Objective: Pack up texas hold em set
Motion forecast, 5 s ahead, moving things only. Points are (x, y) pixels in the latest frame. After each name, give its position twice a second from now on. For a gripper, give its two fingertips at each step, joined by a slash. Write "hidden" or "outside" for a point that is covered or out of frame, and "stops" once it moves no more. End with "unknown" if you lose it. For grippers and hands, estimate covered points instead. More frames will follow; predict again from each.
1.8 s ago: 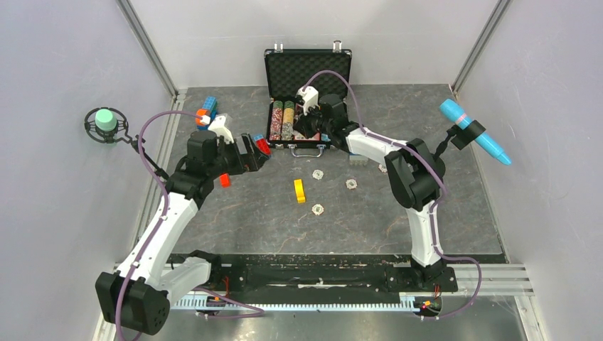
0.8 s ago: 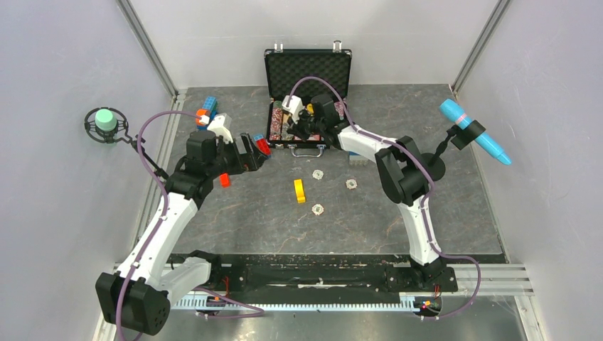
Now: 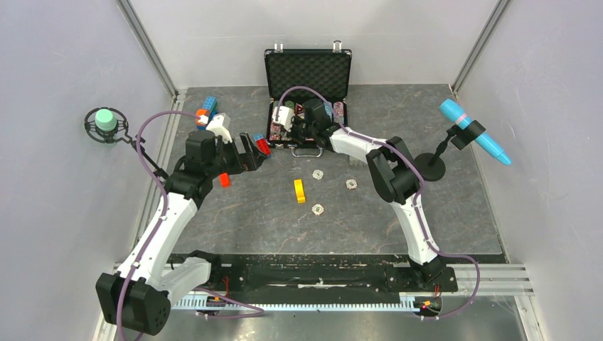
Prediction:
robot's right gripper: (285, 133)/(285, 133) (285, 135)/(287, 129) (283, 133)/(287, 123) (297, 125)/(298, 125) (289, 130)/(289, 130) (283, 133)/(284, 133) (284, 135)/(284, 135) (283, 132)/(283, 132) (283, 130)/(283, 130) (296, 108)/(296, 108) (326, 142)/(338, 141)

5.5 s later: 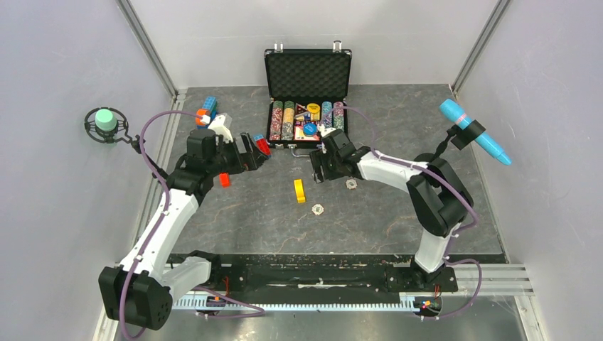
robot's left gripper: (244, 160)/(266, 156) (244, 160)/(266, 156) (244, 160)/(266, 156) (244, 160)/(266, 156) (244, 160)/(266, 156) (252, 162)/(272, 156) (271, 166)/(283, 157) stops
robot's right gripper: (316, 177)/(334, 172) (312, 175)/(328, 170) (313, 177)/(327, 171) (311, 176)/(322, 171) (313, 175)/(321, 171) (316, 171)/(324, 166) (314, 166)/(317, 162) (327, 157)/(339, 149) (332, 158)/(346, 153) stops

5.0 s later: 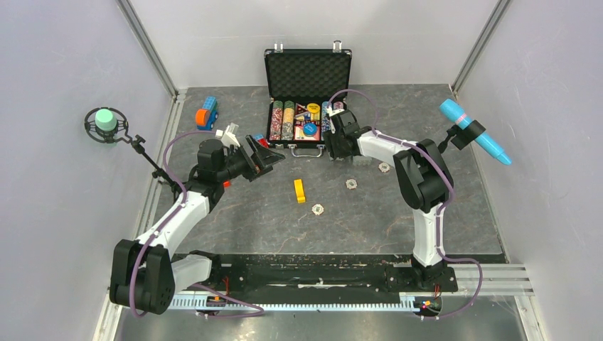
robot's left gripper: (272, 166)/(283, 157) (272, 167)/(283, 157) (272, 167)/(283, 157) (272, 167)/(283, 157) (272, 167)/(283, 157) (272, 167)/(283, 157) (273, 166)/(284, 156) (278, 168)/(287, 158) (292, 170)/(299, 160) (301, 170)/(306, 163) (305, 170)/(309, 164)
robot's right gripper: (333, 155)/(346, 151) (335, 156)/(344, 153) (328, 175)/(336, 171) (326, 181)/(338, 175) (325, 182)/(336, 176) (328, 182)/(336, 178) (330, 181)/(338, 175) (319, 170)/(324, 163) (312, 170)/(317, 161) (308, 170)/(312, 161) (305, 172)/(309, 163)

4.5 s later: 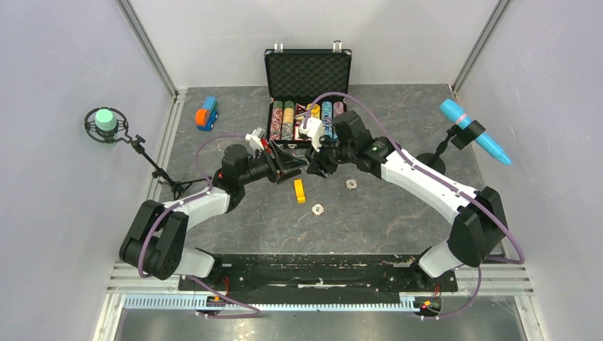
robot's left gripper: (301, 170)/(307, 163) (305, 169)/(309, 164) (307, 168)/(308, 165) (307, 167)/(308, 166) (308, 165)/(308, 165) (305, 160)/(305, 160) (305, 157)/(305, 157) (306, 157)/(306, 157) (307, 156)/(307, 156) (307, 155)/(308, 155) (296, 153)/(303, 152)
robot's right gripper: (307, 170)/(311, 161) (305, 172)/(309, 163) (304, 173)/(307, 164) (304, 173)/(307, 164) (301, 172)/(307, 159) (310, 152)/(319, 143) (312, 155)/(315, 151) (311, 158)/(313, 155) stops

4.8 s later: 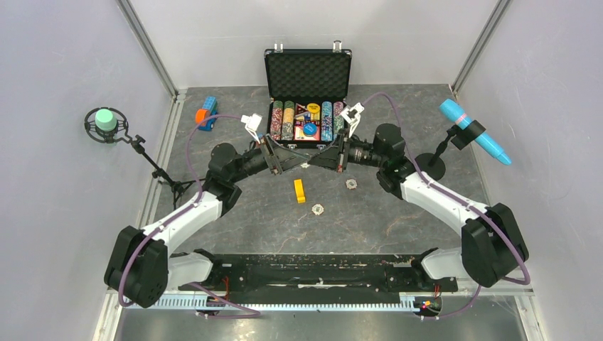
robot's left gripper: (305, 155)/(309, 156) (268, 151)/(282, 144) (245, 161)/(266, 154) (242, 163)/(263, 157) stops
robot's right gripper: (309, 160)/(309, 160) (311, 145)/(311, 144) (296, 134)/(296, 134) (284, 137)/(284, 137) (284, 141)/(284, 140) (285, 139)/(285, 138) (284, 138)/(284, 138) (288, 130)/(288, 130) stops

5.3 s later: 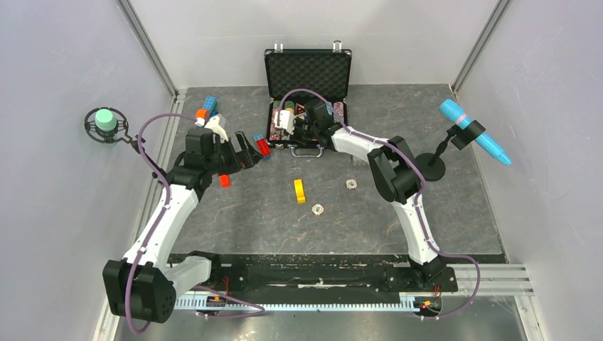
robot's left gripper: (239, 163)/(261, 156) (240, 163)/(261, 156) (240, 163)/(262, 156) (244, 159)/(264, 153) (276, 147)/(291, 138) (296, 133)/(308, 125) (298, 123)/(311, 116) (297, 129)/(312, 122) (294, 130)/(309, 123) (294, 129)/(308, 122) (293, 119)/(308, 113)
robot's right gripper: (289, 135)/(289, 134) (290, 138)/(291, 132) (289, 134)/(291, 127) (308, 132)/(312, 126) (325, 154)/(346, 146) (340, 163)/(364, 154) (342, 169)/(365, 160) (342, 170)/(365, 161) (340, 172)/(363, 163) (340, 174)/(363, 164) (344, 157)/(370, 149)

